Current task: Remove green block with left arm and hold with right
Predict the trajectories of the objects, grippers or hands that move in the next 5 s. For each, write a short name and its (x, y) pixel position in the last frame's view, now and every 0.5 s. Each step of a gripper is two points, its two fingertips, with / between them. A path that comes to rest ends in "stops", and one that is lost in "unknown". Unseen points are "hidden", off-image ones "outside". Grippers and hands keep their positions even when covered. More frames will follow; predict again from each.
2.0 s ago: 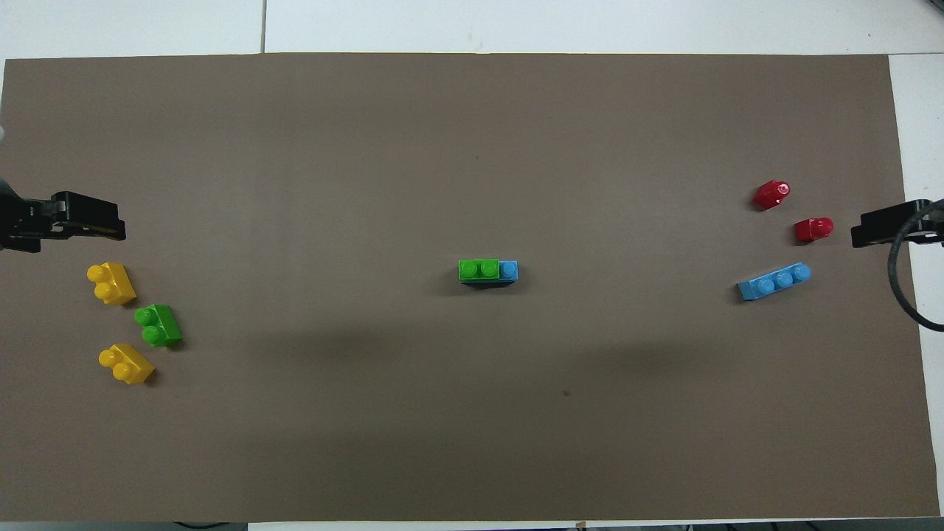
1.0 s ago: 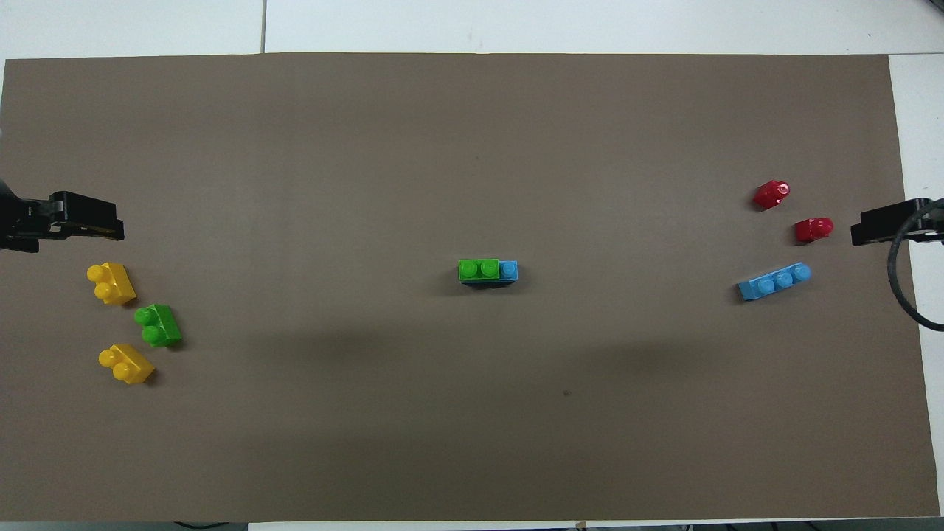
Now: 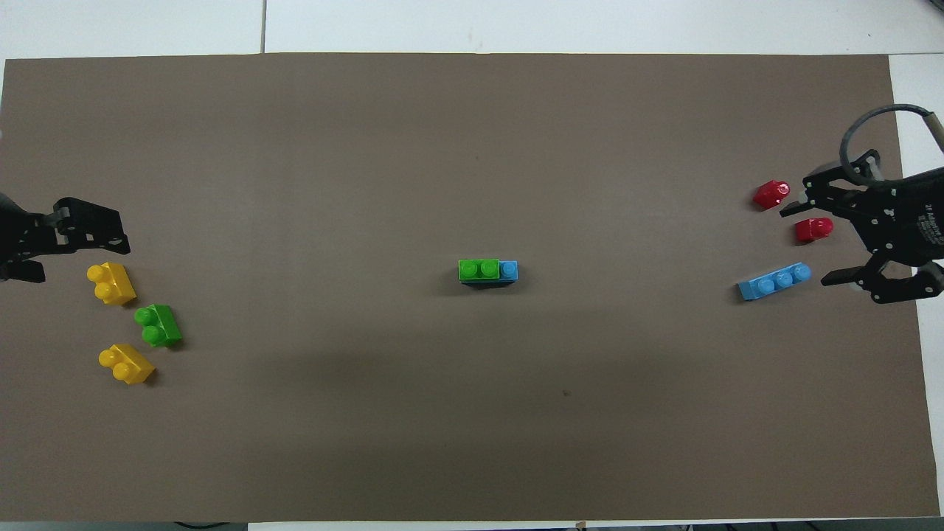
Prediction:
robot's left gripper: (118, 244)/(38, 270) (221, 266)/(154, 317) (294, 262)/(264, 336) (350, 255)/(342, 329) (405, 259)/(404, 326) (444, 253)/(450, 315) (460, 252)/(468, 309) (465, 244)/(474, 299) stops
robot's right gripper: (826, 275)/(787, 213) (713, 274)/(689, 211) (635, 266)/(620, 209) (587, 278)/(577, 225) (558, 278)/(552, 226) (526, 279)/(522, 229) (513, 286)/(509, 237) (509, 288)/(506, 240) (514, 289)/(511, 242) (504, 292)/(502, 247) (498, 277)/(498, 258)

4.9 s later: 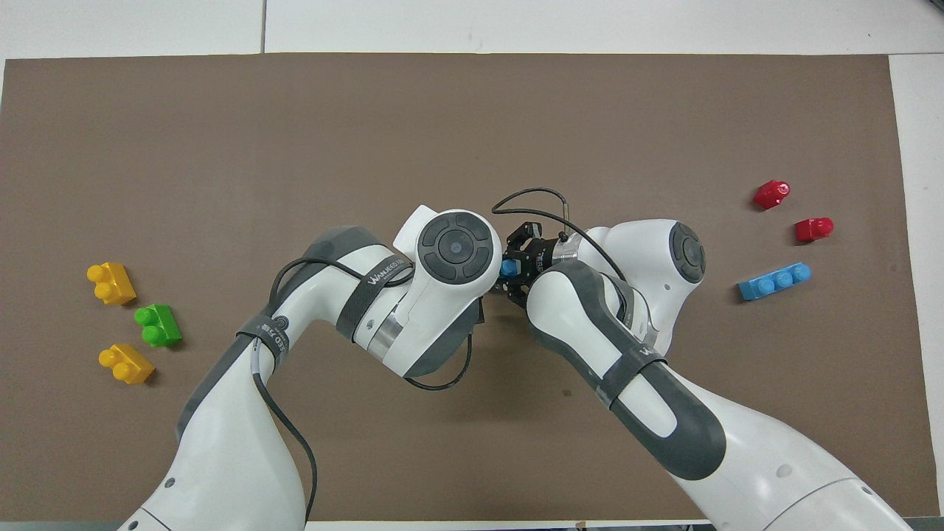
green block: hidden hidden hidden hidden hidden (437, 242) (379, 238) (304, 233) (233, 232) (181, 239) (178, 243)
long blue block: (488, 270) (490, 267) (490, 265) (488, 265) (487, 263) (501, 247) (578, 215) (686, 218) (719, 225) (722, 224) (729, 227)
robot's left gripper: (463, 247)/(472, 300) (463, 246)/(473, 299) (463, 251)/(471, 289) (462, 254)/(466, 273) (455, 246)/(460, 267) (430, 238)/(436, 259) (370, 227)/(369, 248) (292, 216)/(287, 236) (218, 216)/(209, 235) (175, 222)/(164, 239) (167, 226)/(156, 243)
robot's right gripper: (498, 280)/(497, 258) (496, 275)/(496, 256) (497, 274)/(497, 255) (496, 273)/(495, 254) (495, 271)/(495, 252) (497, 263)/(498, 244) (586, 219)/(583, 197) (703, 223)/(697, 202) (733, 230)/(726, 211) stops

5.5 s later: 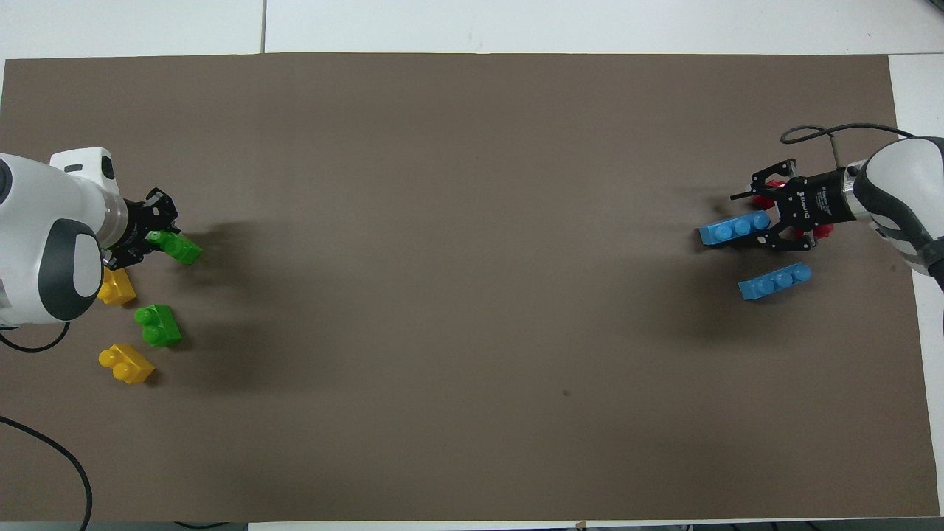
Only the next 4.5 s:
robot's left gripper: (171, 228)/(159, 243) (169, 228)/(157, 243) (168, 228)/(154, 244) (176, 214)/(140, 254) (161, 205)/(124, 246) (132, 199)/(74, 229) (140, 206)/(69, 218) (130, 224)/(51, 230) (123, 221)/(44, 231) (120, 232)/(40, 242)
robot's right gripper: (744, 233)/(734, 198) (750, 224)/(739, 182) (741, 223)/(730, 181) (741, 215)/(731, 171) (757, 205)/(739, 161) (814, 191)/(764, 152) (903, 202)/(826, 194) (939, 218)/(856, 221) stops

